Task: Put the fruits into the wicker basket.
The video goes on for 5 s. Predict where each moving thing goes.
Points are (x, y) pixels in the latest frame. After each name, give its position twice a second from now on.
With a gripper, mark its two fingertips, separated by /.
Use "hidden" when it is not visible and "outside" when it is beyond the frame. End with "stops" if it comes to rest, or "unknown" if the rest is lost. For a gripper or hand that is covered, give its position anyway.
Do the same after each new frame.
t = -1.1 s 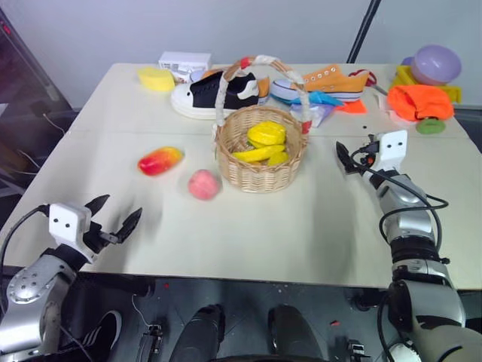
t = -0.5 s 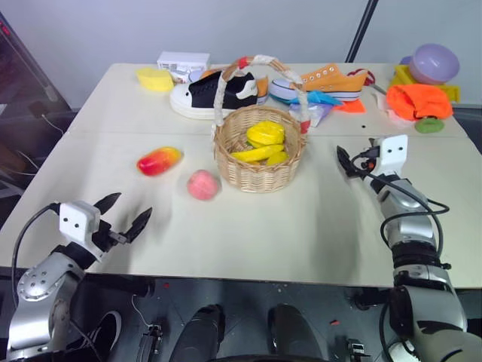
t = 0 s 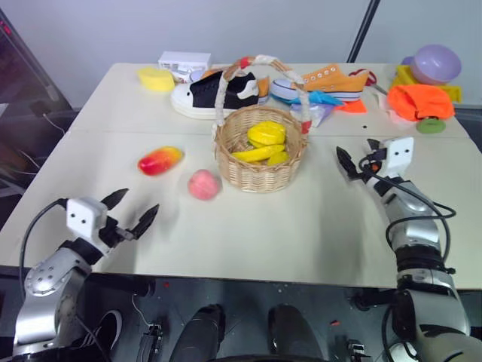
pink peach: (203, 185) (210, 182) (213, 181) (208, 175) (199, 166) (218, 132) (260, 129) (264, 146) stops
red and yellow mango: (160, 161) (166, 158) (168, 157) (169, 157) (170, 157) (168, 157) (162, 159) (163, 158) (163, 158) (161, 154) (158, 151)
wicker basket: (262, 139) (268, 138) (271, 138) (272, 138) (272, 138) (271, 138) (266, 137) stops
yellow banana: (258, 154) (264, 154) (266, 154) (267, 154) (268, 154) (267, 154) (256, 152) (242, 150) stops
yellow starfruit: (267, 134) (273, 134) (275, 134) (276, 134) (277, 134) (275, 134) (271, 133) stops
small yellow fruit: (278, 159) (284, 159) (286, 160) (287, 160) (288, 160) (287, 160) (282, 158) stops
left gripper: (129, 189)/(160, 204) (165, 179)/(194, 194) (191, 168)/(218, 181) (195, 161)/(221, 173) (187, 153)/(215, 164) (207, 121)/(236, 132) (222, 117)/(251, 128) (162, 129)/(191, 143) (140, 141)/(166, 151) (152, 148)/(176, 159) (147, 151)/(171, 157)
right gripper: (336, 146)/(368, 138) (318, 179)/(338, 155) (293, 211)/(304, 174) (287, 210)/(297, 170) (287, 203)/(300, 164) (290, 185)/(306, 150) (295, 174)/(314, 142) (290, 180)/(308, 146) (273, 188)/(289, 152) stops

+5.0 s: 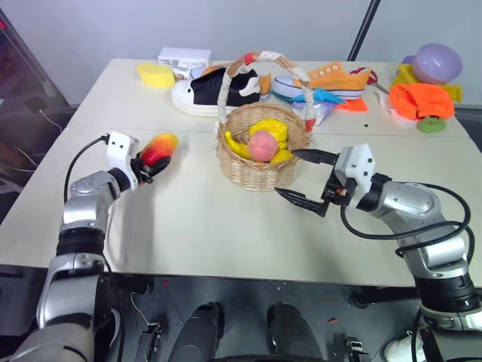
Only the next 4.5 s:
pink peach: (262, 146) (270, 146) (261, 145) (254, 143) (258, 143) (261, 141) (360, 142) (407, 155) (405, 161) (401, 161)
red and yellow mango: (158, 151) (213, 125) (266, 128) (269, 149) (273, 149) (273, 148) (366, 155) (406, 167) (403, 172) (401, 171)
wicker basket: (264, 137) (272, 137) (263, 136) (257, 135) (261, 135) (268, 134) (368, 137) (411, 151) (410, 159) (409, 158)
yellow banana: (240, 149) (247, 149) (239, 148) (233, 146) (237, 146) (240, 137) (335, 133) (382, 141) (383, 148) (381, 147)
yellow starfruit: (269, 132) (276, 133) (268, 132) (263, 131) (267, 131) (270, 128) (375, 131) (426, 149) (427, 158) (425, 158)
small yellow fruit: (281, 157) (288, 157) (281, 157) hidden hidden hidden hidden hidden (427, 180) (425, 179)
left gripper: (147, 151)/(171, 157) (198, 125)/(227, 136) (244, 118)/(270, 134) (184, 145)/(208, 166) (135, 173)/(161, 193) (151, 167)/(176, 189) (200, 167)/(216, 192) (236, 170)/(246, 198) (229, 164)/(242, 189) (218, 155)/(233, 176)
right gripper: (274, 188)/(291, 152) (290, 169)/(312, 138) (298, 152)/(325, 126) (294, 123)/(325, 110) (285, 118)/(313, 115) (301, 118)/(312, 119) (418, 127)/(427, 128) (467, 147)/(480, 152) (440, 145)/(474, 171) (407, 137)/(463, 179)

